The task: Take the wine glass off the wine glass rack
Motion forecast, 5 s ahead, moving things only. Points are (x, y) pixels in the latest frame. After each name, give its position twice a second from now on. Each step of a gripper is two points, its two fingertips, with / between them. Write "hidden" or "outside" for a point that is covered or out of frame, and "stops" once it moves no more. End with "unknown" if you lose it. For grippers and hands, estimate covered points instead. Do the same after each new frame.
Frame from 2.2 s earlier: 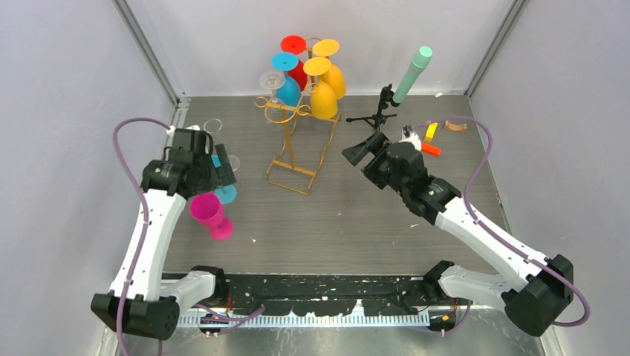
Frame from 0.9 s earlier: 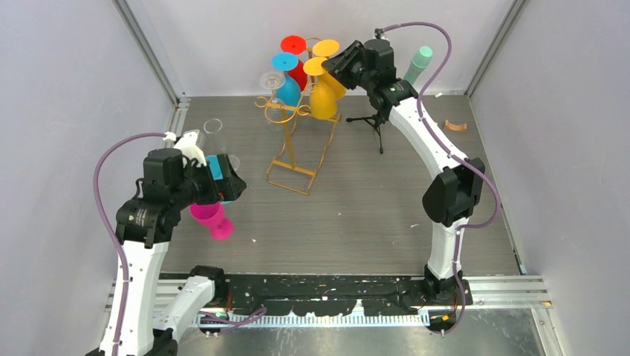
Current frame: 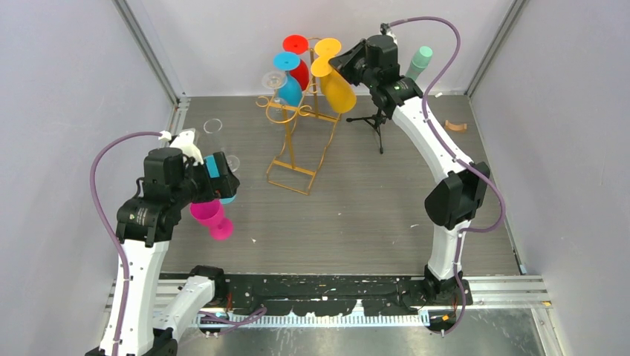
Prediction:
yellow wine glass: (335, 89) (344, 88) (350, 105) (338, 133) (310, 161) (291, 163) (289, 160) (279, 173) (259, 201) (252, 218) (250, 218)
robot's left gripper: (205, 185)/(237, 180) (205, 185)/(237, 180) (211, 184)/(242, 181) (254, 184)/(273, 179) (271, 179)/(279, 168) (277, 175)/(279, 163) (276, 159)/(276, 159) (273, 167)/(273, 167) (267, 205)/(268, 204) (263, 215)/(263, 215) (253, 214)/(261, 214)
robot's right gripper: (332, 62)/(332, 63) (340, 61)/(341, 61) (352, 78)/(352, 79) (360, 104)/(360, 105) (338, 134)/(338, 134) (318, 138)/(318, 139) (324, 139)/(324, 140) (330, 157)/(323, 169) (331, 174)/(330, 187) (344, 174)/(347, 186) (346, 178)/(350, 190)

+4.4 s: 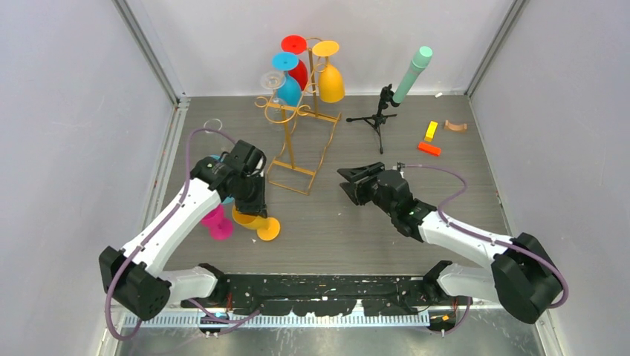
robot's left gripper: (264, 215)/(265, 215) (257, 213)/(260, 213) (249, 207)/(263, 206) (233, 181)/(263, 180) (223, 173)/(252, 175) (219, 175)/(249, 175) (218, 175)/(249, 175) (218, 175)/(249, 175) (218, 175)/(249, 175) (224, 176)/(254, 177) (225, 175)/(255, 177)
robot's right gripper: (340, 171)/(342, 183) (346, 177)/(349, 189) (347, 179)/(352, 191) (347, 151)/(357, 164) (347, 89)/(361, 106) (347, 41)/(361, 58) (340, 48)/(349, 59) (342, 59)/(345, 62) (340, 45)/(349, 54) (334, 47)/(341, 55) (336, 46)/(338, 47)

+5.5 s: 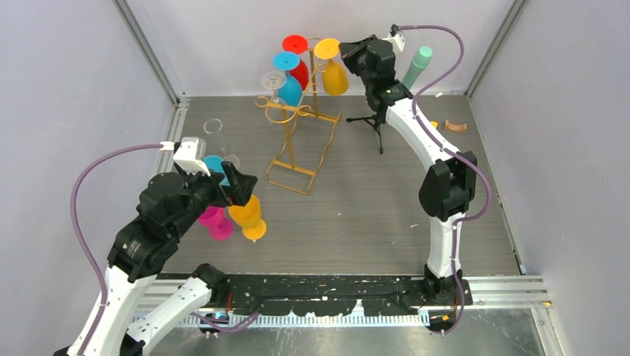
yellow wine glass: (333, 71) (341, 65) (348, 91) (350, 121) (348, 152) (348, 165) (347, 171) (335, 170) (312, 184) (288, 205) (282, 219)
robot's left gripper: (225, 174)/(256, 176) (224, 174)/(255, 176) (225, 174)/(255, 175) (238, 181)/(266, 179) (286, 191)/(303, 181) (311, 184)/(320, 167) (329, 183)/(332, 166) (319, 166)/(319, 166) (304, 177)/(304, 177) (296, 212)/(297, 212) (293, 219)/(294, 219)
robot's right gripper: (341, 46)/(341, 46) (350, 40)/(350, 40) (358, 55)/(358, 55) (370, 100)/(370, 100) (382, 130)/(382, 130) (384, 152)/(384, 152) (388, 149)/(388, 149) (378, 155)/(378, 155) (382, 153)/(376, 166) (385, 178)/(388, 190) (401, 196)/(405, 208)

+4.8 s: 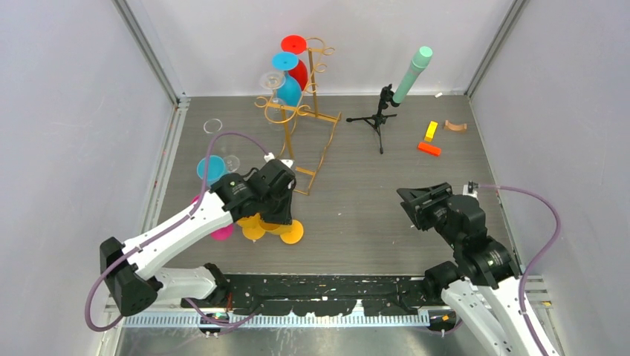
yellow wine glass: (276, 222) (288, 214) stops
robot's left gripper: (289, 221)/(290, 221) (301, 214)/(301, 214) (296, 215)/(299, 215) (283, 190)/(310, 198) (238, 123)/(269, 115) (253, 92)/(263, 77) (265, 76)/(268, 68) (266, 76)/(268, 71) stops
robot's right gripper: (399, 190)/(402, 202) (400, 201)/(405, 212) (395, 203)/(401, 214) (394, 198)/(400, 209) (388, 188)/(394, 199) (380, 183)/(386, 194) stops

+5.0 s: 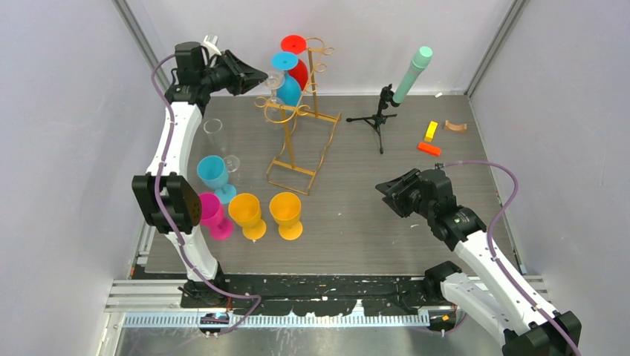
clear wine glass: (274, 100) (270, 100) (261, 94) (240, 95) (235, 125) (253, 164) (277, 182) (295, 185) (295, 179) (297, 174) (317, 151)
robot's left gripper: (264, 78)/(266, 75) (265, 75)/(265, 75) (255, 66)/(255, 66) (232, 69)/(232, 68) (223, 99)/(224, 99) (246, 150)/(246, 150) (263, 158)/(263, 157) (286, 157)/(286, 156) (287, 153)/(287, 153) (288, 154)/(289, 146) (284, 164)/(287, 149)
robot's right gripper: (378, 187)/(384, 197) (378, 187)/(384, 198) (378, 187)/(385, 197) (378, 185)/(386, 199) (371, 173)/(378, 184) (320, 178)/(328, 170) (284, 188)/(292, 164) (278, 180)/(281, 169) (286, 183)/(291, 167) (289, 163)/(289, 162) (324, 127)/(325, 127)

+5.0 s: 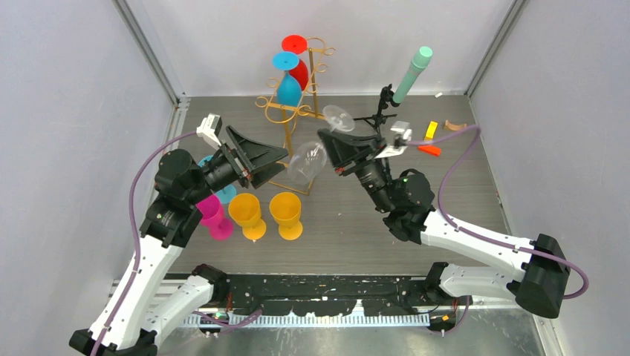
clear wine glass: (316, 151) (325, 140) (324, 137) (321, 136) (319, 136) (319, 137) (317, 138) (337, 165) (329, 196) (326, 206) (323, 209)
robot's left gripper: (284, 164)/(287, 149) (291, 150)/(291, 141) (299, 145)/(293, 134) (295, 139)/(293, 136) (295, 138)/(294, 137) (296, 139)/(295, 137) (297, 139)/(297, 138) (328, 156)/(329, 156) (336, 187)/(337, 187) (333, 206)/(334, 206) (331, 209)/(333, 209)
robot's right gripper: (321, 130)/(322, 129) (346, 113)/(346, 113) (344, 114)/(344, 114) (339, 114)/(339, 115) (338, 117)/(338, 117) (337, 118)/(337, 119) (339, 131)/(341, 136) (380, 159)/(390, 163) (396, 170)/(413, 175) (401, 174)/(418, 179) (403, 175)/(419, 180)

